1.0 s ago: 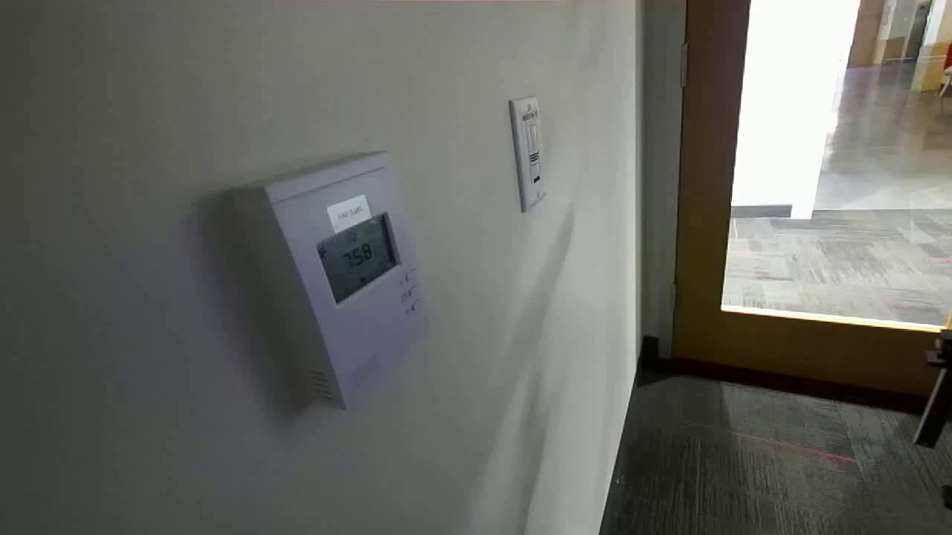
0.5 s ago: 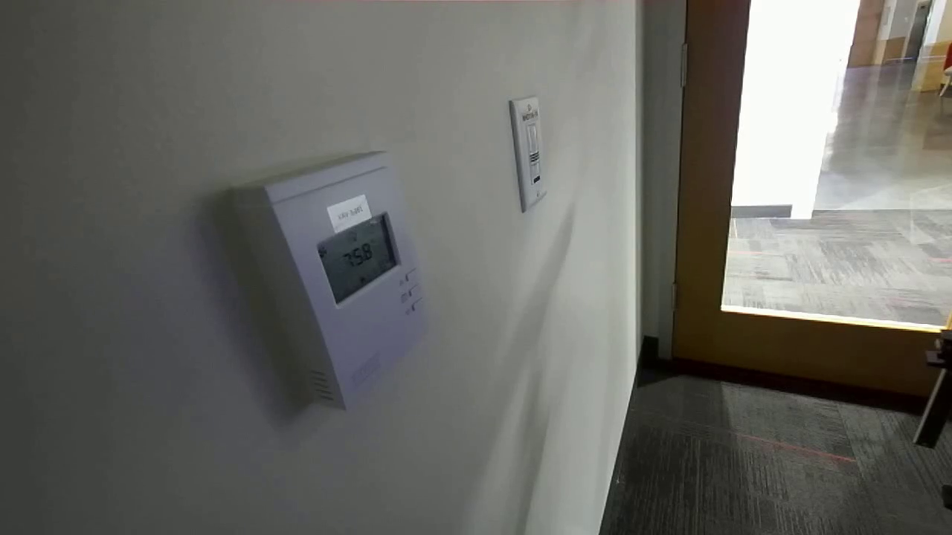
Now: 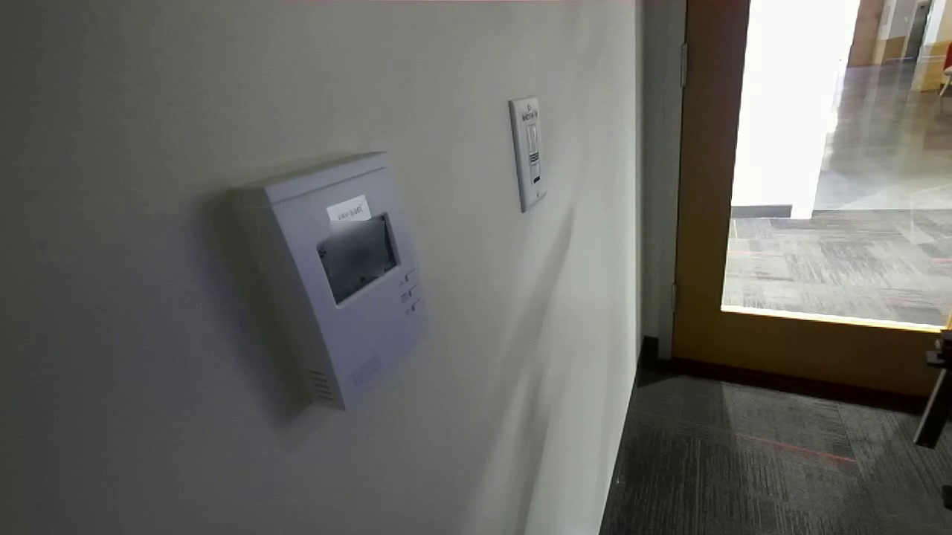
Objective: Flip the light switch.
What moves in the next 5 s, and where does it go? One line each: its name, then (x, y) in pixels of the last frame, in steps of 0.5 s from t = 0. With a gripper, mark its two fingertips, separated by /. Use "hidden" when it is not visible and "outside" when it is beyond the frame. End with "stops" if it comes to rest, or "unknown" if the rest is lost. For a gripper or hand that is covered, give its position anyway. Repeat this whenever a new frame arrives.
gripper: outside (751, 7)/(729, 13) (735, 23)/(710, 27) (664, 85)/(641, 81) (618, 144)/(618, 144) (591, 177)/(590, 177) (587, 176)/(587, 176) (571, 172)/(570, 172) (556, 180)/(556, 180) (551, 179)/(550, 179) (548, 180)/(548, 180)

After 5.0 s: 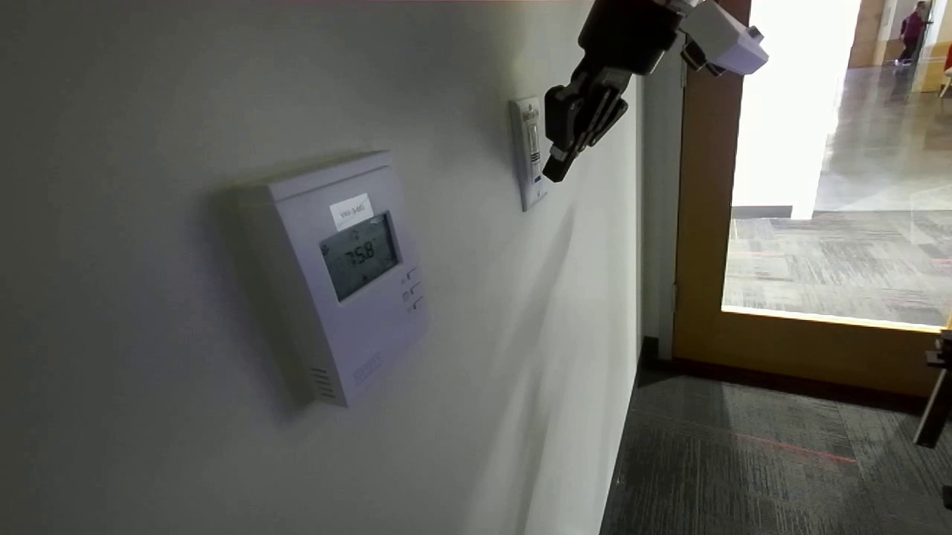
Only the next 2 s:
gripper: (548, 180)/(548, 180) (546, 179)/(546, 179) (540, 176)/(540, 176) (543, 180)/(542, 180) (593, 181)/(593, 181)

